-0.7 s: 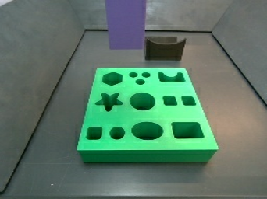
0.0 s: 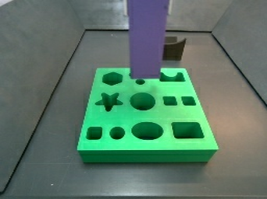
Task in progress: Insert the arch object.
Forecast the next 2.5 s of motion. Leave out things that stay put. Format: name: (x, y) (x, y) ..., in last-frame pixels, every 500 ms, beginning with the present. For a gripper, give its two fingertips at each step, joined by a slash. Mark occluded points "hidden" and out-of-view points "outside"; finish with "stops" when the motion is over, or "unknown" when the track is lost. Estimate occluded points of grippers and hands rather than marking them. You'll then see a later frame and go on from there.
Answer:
purple arch block: (147, 36) (160, 48) (167, 48) (173, 45) (178, 52) (180, 63)
gripper: (159, 14)/(136, 14) (170, 31)/(149, 31) (179, 31)/(159, 32) (184, 28)/(165, 29) (189, 33)/(171, 34) (189, 50)/(172, 51)

